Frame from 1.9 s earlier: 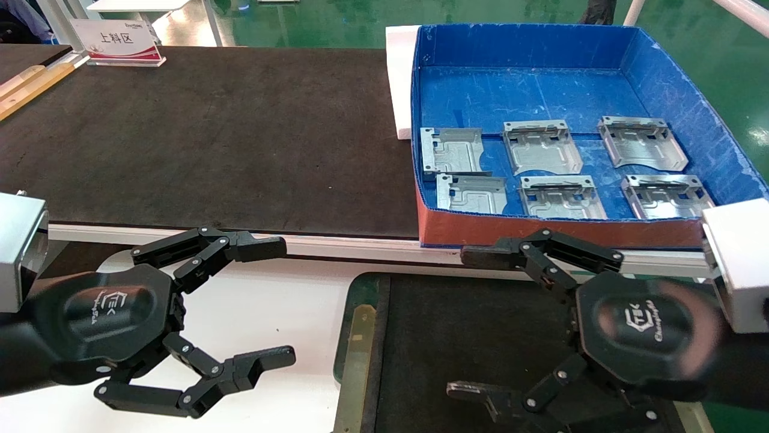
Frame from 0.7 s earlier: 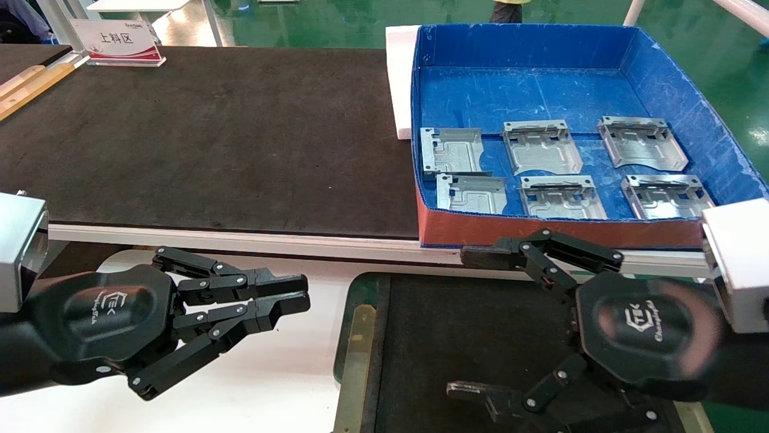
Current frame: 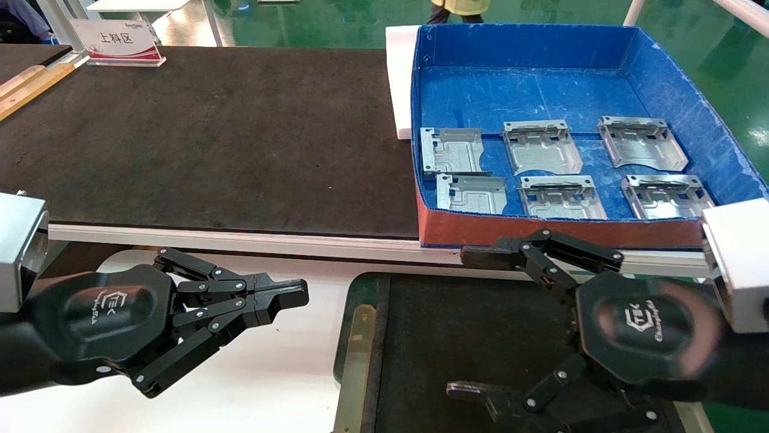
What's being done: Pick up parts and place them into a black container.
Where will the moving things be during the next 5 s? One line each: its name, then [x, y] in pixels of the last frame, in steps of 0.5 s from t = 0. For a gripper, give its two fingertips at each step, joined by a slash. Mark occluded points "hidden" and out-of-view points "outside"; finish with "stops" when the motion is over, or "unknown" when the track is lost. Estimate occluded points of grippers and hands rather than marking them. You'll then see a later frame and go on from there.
robot's left gripper: [284, 291]/[284, 286] [284, 292]/[283, 286] [283, 302]/[281, 276] [278, 322]/[273, 260] [269, 338]/[264, 250] stops
robot's right gripper: [470, 380]/[475, 277] [470, 380]/[475, 277] [470, 364]/[478, 266] [492, 238]/[514, 179] [523, 142]/[554, 108] [563, 100]/[602, 82] [596, 101]/[638, 89] [596, 130]/[637, 121] [596, 150]/[636, 145] [591, 155]/[626, 150] [595, 149]/[616, 147]

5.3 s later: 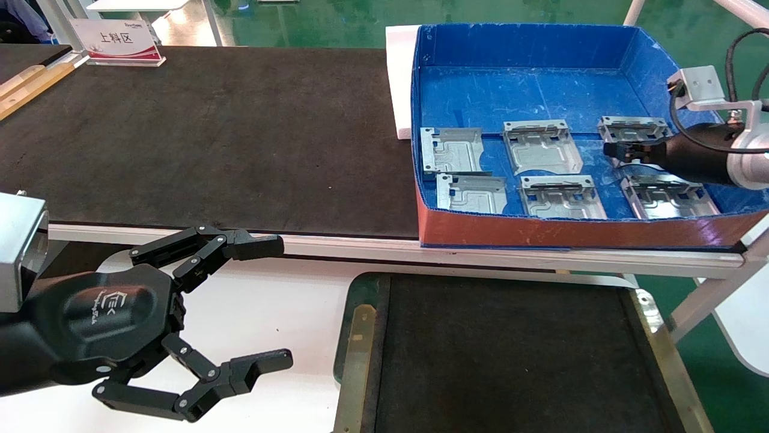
silver metal bracket: [642, 143] [643, 144] [612, 115] [575, 93] [512, 103] [459, 194] [439, 307] [452, 364] [445, 359] [427, 340] [424, 333]
robot's right gripper: [601, 150]/[612, 149] [608, 144]/[610, 143] [609, 110]/[611, 109] [564, 99]/[566, 98] [514, 107]/[516, 106] [462, 179]/[463, 176] [452, 348]/[452, 344] [459, 397]/[459, 394] [439, 384]/[439, 381] [425, 368]/[425, 365] [420, 363]/[419, 360]

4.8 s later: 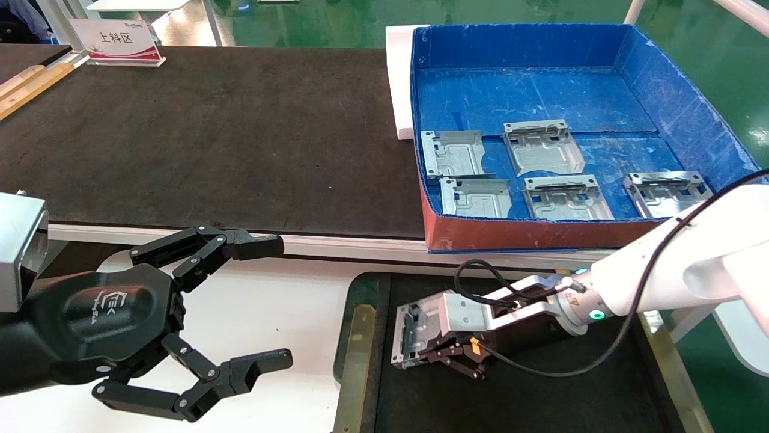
robot's right gripper: [422, 363]/[422, 360] [417, 364]/[417, 361] [417, 366]/[416, 364] [421, 363]/[420, 359] [422, 353]/[418, 335] [422, 337]/[412, 285] [427, 327]/[418, 251] [419, 342]/[414, 258] [422, 352]/[422, 263] [440, 363]/[444, 267] [466, 378]/[470, 276]

